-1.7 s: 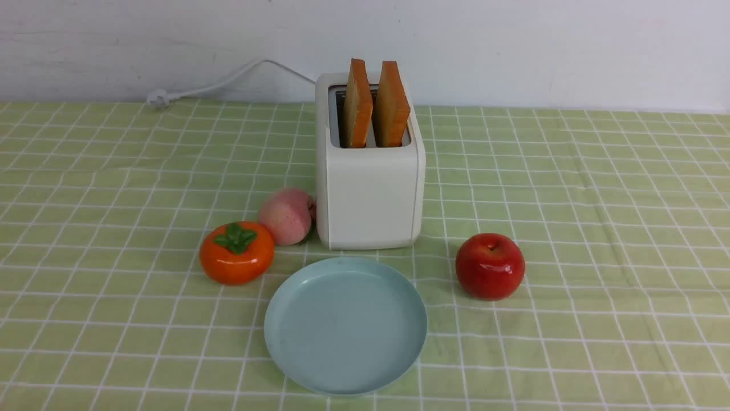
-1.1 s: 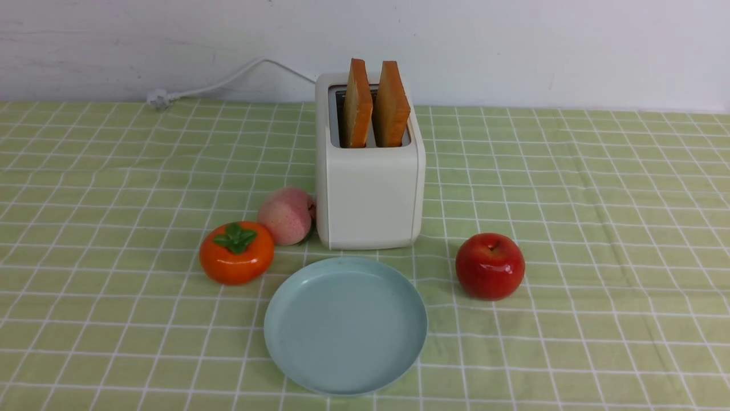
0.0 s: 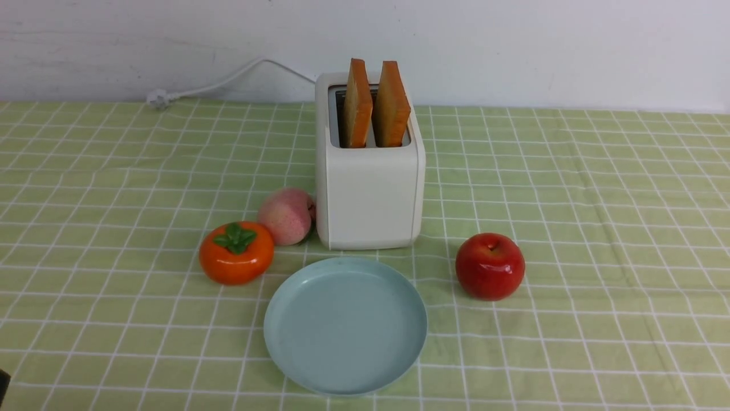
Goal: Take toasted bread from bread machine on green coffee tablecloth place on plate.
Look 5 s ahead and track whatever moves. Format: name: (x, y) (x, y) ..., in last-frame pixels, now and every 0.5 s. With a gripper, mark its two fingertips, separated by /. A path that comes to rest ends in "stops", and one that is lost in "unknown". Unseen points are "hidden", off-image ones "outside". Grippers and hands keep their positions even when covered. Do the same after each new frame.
toast slice: (358, 111) (358, 111) (358, 111) (358, 111) (358, 111) (358, 111) (358, 111) (352, 111) (352, 110) (354, 97) (357, 59)
robot's left gripper: outside outside (18, 223)/(18, 223) (221, 184)/(221, 184) (330, 151)/(341, 155) (335, 125)/(372, 135) (345, 113)/(379, 121) (352, 105)/(381, 112) (349, 103)/(370, 108) (356, 102)/(365, 104) outside
robot's right gripper: outside outside (721, 338)/(725, 336) (691, 223)/(692, 222) (693, 192)/(695, 191) (662, 170)/(664, 168) (660, 174)/(662, 172) (660, 171)/(663, 168) (668, 152)/(672, 148) (676, 141)/(681, 137) (676, 141)/(681, 138)

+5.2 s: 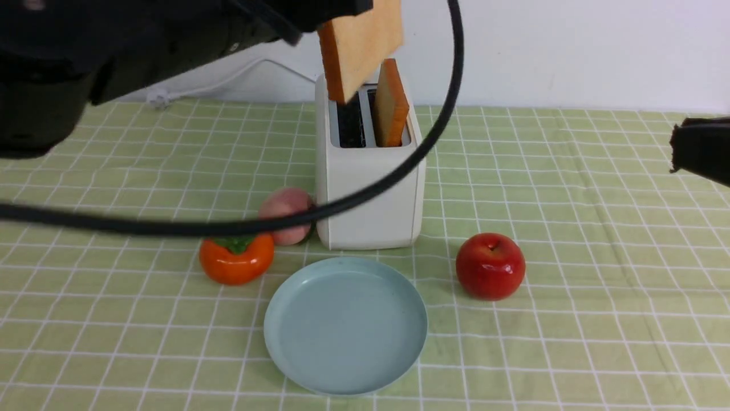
toast slice: (360, 35) (369, 282) (351, 316) (367, 324) (363, 328) stops
toast slice: (391, 111) (391, 111) (391, 111) (391, 111) (391, 111) (391, 111) (391, 111) (391, 111) (392, 111) (393, 108) (394, 84)
light blue plate: (346, 325) (346, 325) (347, 326) (353, 328) (357, 330) stops
robot's left gripper: outside (334, 255)/(345, 258) (335, 273)/(345, 273) (337, 291)/(355, 290) (301, 242)/(355, 256) (233, 177)/(238, 179) (64, 278)/(64, 278) (45, 338)/(45, 338) (49, 345)/(49, 345) stops
robot's right gripper: (675, 144)/(679, 141) (681, 261)/(682, 259) outside outside outside (705, 270)/(707, 268) (547, 215)/(549, 214) (409, 122)/(422, 118) (383, 95)/(428, 90) (394, 87)/(413, 85) (401, 75)/(410, 74)

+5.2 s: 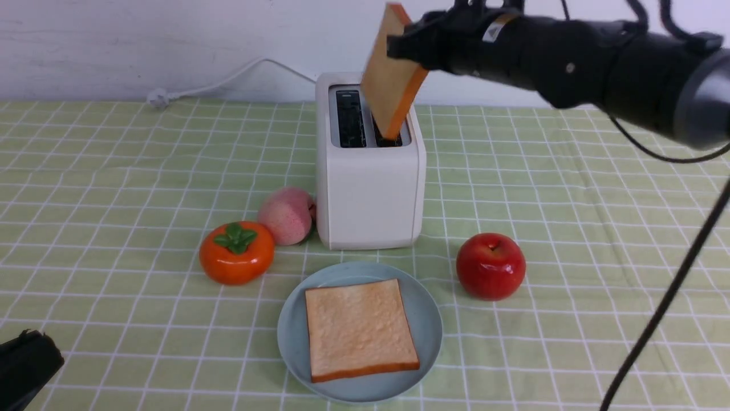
toast slice: (394, 72) (432, 83) (436, 280) (332, 314) (343, 321) (351, 333) stops
robot's left gripper: (51, 347)/(51, 347) (53, 351)/(54, 352) (61, 367)/(63, 369) (61, 369)/(65, 372) (61, 369)/(65, 372) (60, 369)/(65, 372) (63, 368)/(63, 368) (66, 373)/(67, 373) stops
robot's right gripper: (410, 29)/(420, 28) outside (420, 215)/(429, 213) (334, 255)/(341, 254) (357, 260)/(380, 248) (501, 184)/(513, 175) (707, 382)/(711, 379) outside outside outside outside

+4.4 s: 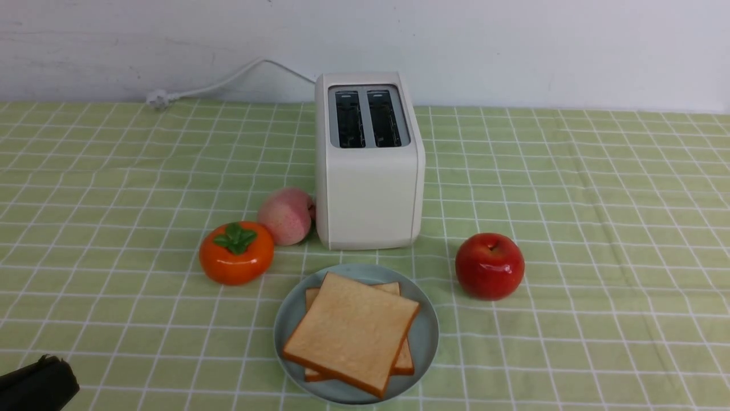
robot's left gripper: (67, 373)/(67, 373) (67, 373)/(67, 373) (66, 373)/(68, 374) (66, 372)/(69, 374) (66, 372)/(70, 375) (22, 378)/(22, 378) outside stops

